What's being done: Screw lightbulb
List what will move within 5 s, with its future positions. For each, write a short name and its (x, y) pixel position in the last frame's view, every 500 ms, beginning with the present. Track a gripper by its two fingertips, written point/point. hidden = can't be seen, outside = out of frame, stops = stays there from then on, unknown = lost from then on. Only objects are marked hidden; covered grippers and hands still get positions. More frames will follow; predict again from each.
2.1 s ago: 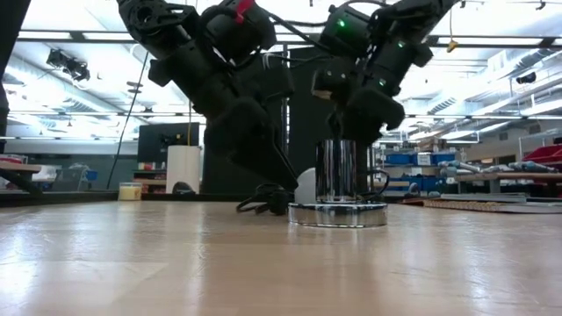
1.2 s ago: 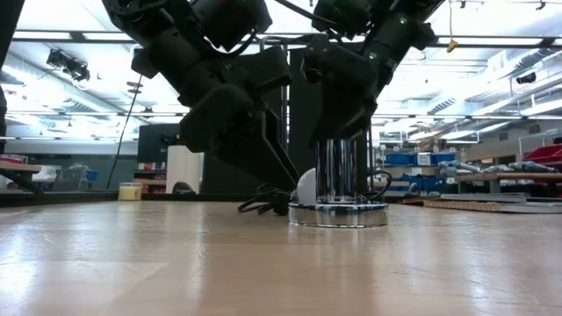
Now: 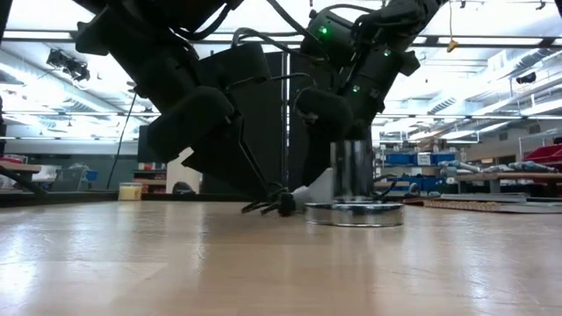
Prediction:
white light bulb: (327, 190) (355, 190) (357, 190) (359, 190) (360, 190) (342, 154) (372, 77) (361, 59) (349, 41) (342, 32) (353, 20)
chrome lamp base with socket: (353, 190) (401, 189) (404, 189) stops
black power cord with plug: (283, 200) (317, 200) stops
robot's left gripper: (268, 188)/(270, 201) (267, 189)/(269, 202) (266, 191)/(268, 204) (267, 191)/(267, 204) (274, 182)/(276, 193) (282, 166)/(287, 177) (315, 98)/(330, 108) (321, 81)/(331, 97) (318, 71)/(325, 82) (316, 68)/(323, 73) (323, 61)/(331, 63)
robot's right gripper: (311, 189)/(323, 195) (337, 172)/(339, 174) (348, 177)/(352, 179) (346, 183)/(354, 187) (359, 197)/(361, 196) (349, 151)/(349, 154) (388, 58)/(375, 93) (371, 27)/(359, 75) (354, 15)/(346, 64) (347, 9)/(340, 59) outside/(344, 16)

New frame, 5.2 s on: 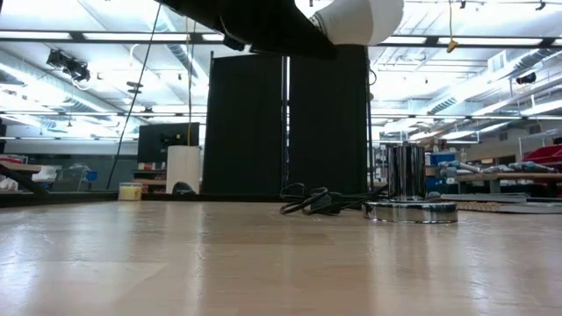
white light bulb: (357, 15) (378, 0) (382, 0) (382, 0) (384, 0) (385, 4) (390, 2) (415, 18) (431, 48) (411, 80) (396, 101)
robot's left gripper: (329, 60)/(337, 60) (361, 50)/(368, 42) (375, 41)/(378, 26) (375, 46)/(376, 29) (373, 55)/(376, 38) (373, 56)/(376, 39) (373, 55)/(376, 38) (366, 68)/(371, 58) (365, 132)/(376, 134) (364, 155)/(377, 155) (366, 181)/(381, 181)
robot's right gripper: outside outside outside outside (382, 11)/(336, 21) (372, 24)/(338, 28) (375, 5)/(344, 14) (417, 21)/(389, 43) (416, 63)/(406, 85) (379, 85)/(373, 101) (364, 105)/(359, 120)

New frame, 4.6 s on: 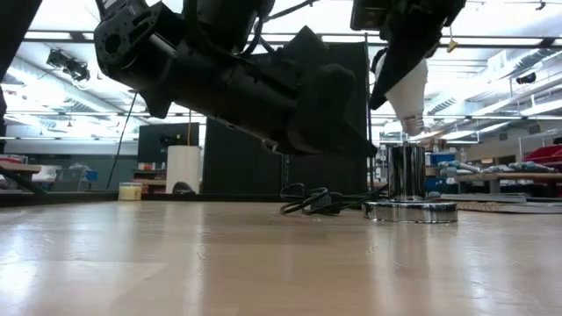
white light bulb: (403, 86) (394, 105) (393, 110) (394, 114) (404, 113) (414, 113) (421, 112) (429, 113) (432, 115) (423, 109) (421, 93)
chrome lamp base with socket: (408, 190) (408, 190) (409, 190) (410, 190) (415, 190) (420, 190) (422, 190) (422, 190) (420, 190) (416, 190) (415, 190)
robot's left gripper: (364, 154)/(377, 154) (366, 180)/(381, 180) (368, 178)/(382, 177) (368, 176)/(383, 175) (374, 153)/(388, 152) (387, 119)/(403, 117) (398, 124)/(414, 123) (384, 162)/(401, 160) (385, 161)/(402, 159) (390, 165)/(407, 163) (390, 164)/(407, 164)
robot's right gripper: (377, 93)/(370, 108) (365, 107)/(361, 121) (378, 132)/(373, 146) (382, 118)/(376, 134) (394, 114)/(387, 131) (406, 99)/(399, 120) (416, 103)/(408, 122) (420, 107)/(406, 122) (413, 135)/(394, 139) (427, 136)/(398, 137) (428, 142)/(400, 141)

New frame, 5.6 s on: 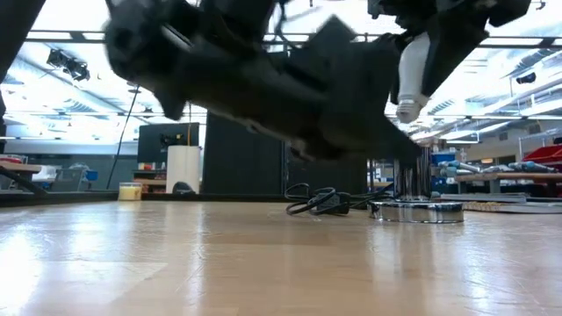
white light bulb: (419, 74) (419, 96) (416, 111) (415, 114) (416, 112) (413, 111) (411, 107) (412, 100) (413, 93) (406, 105) (390, 113)
robot's left gripper: (403, 156)/(421, 154) (352, 139)/(367, 137) (315, 155)/(327, 151) (315, 156)/(327, 152) (316, 149)/(328, 145) (319, 151)/(330, 146) (320, 153)/(331, 147) (319, 155)/(333, 147) stops
robot's right gripper: (425, 94)/(396, 102) (433, 123)/(398, 128) (433, 143)/(394, 145) (419, 142)/(393, 149) (389, 140)/(398, 149) (383, 137)/(404, 146) (384, 125)/(403, 137) (391, 123)/(407, 137) (385, 102)/(399, 116) (383, 118)/(393, 129) (397, 124)/(400, 139)

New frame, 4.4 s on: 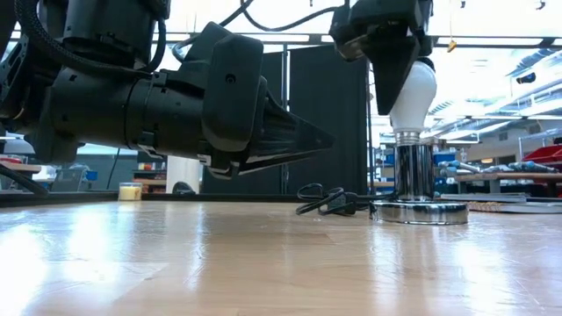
white light bulb: (410, 103) (390, 113) (388, 112) (389, 111) (402, 109) (405, 109) (410, 109) (416, 110) (422, 109) (429, 107) (430, 104)
chrome lamp base with socket: (416, 190) (416, 190) (416, 190) (416, 190) (416, 190) (416, 190) (420, 190) (423, 190) (429, 190) (434, 190) (436, 190)
robot's left gripper: (320, 155)/(334, 147) (322, 155)/(336, 146) (323, 155)/(336, 146) (338, 136)/(355, 130) (375, 135)/(393, 129) (379, 129)/(397, 122) (391, 122)/(409, 115) (391, 122)/(409, 115) (390, 121)/(409, 114) (390, 126)/(408, 120) (390, 128)/(408, 122)
robot's right gripper: (384, 113)/(395, 125) (394, 125)/(397, 138) (401, 117)/(404, 134) (423, 96)/(419, 117) (436, 89)/(425, 105) (444, 83)/(430, 102) (452, 86)/(420, 102) (432, 86)/(402, 102) (432, 116)/(404, 125) (444, 132)/(409, 143) (443, 131)/(404, 140)

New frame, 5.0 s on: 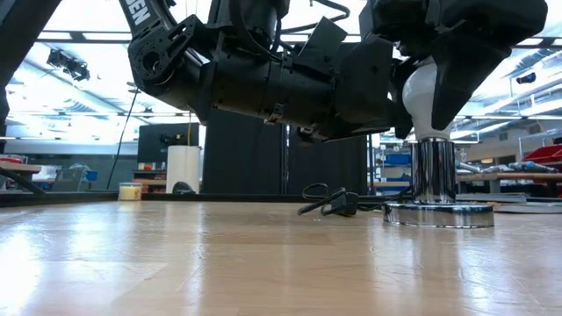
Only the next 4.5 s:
white light bulb: (430, 104) (448, 98) (452, 98) (456, 97) (464, 96) stops
chrome lamp base with socket: (436, 190) (461, 190) (463, 190) (469, 190) (481, 190) (475, 190) stops
black power cord with plug: (339, 201) (353, 202) (353, 202) (359, 203) (363, 203) stops
robot's left gripper: (390, 128)/(408, 122) (391, 130)/(410, 123) (419, 167)/(443, 153) (430, 184)/(465, 183) (444, 159)/(483, 155) (442, 159)/(479, 157) (442, 165)/(478, 164) stops
robot's right gripper: (443, 131)/(404, 140) (453, 129)/(418, 141) (454, 126)/(421, 137) (450, 124)/(427, 136) (447, 122)/(424, 135) (449, 121)/(429, 134) (454, 110)/(432, 125) (447, 120)/(430, 134) (426, 127)/(438, 142) (420, 107)/(433, 124)

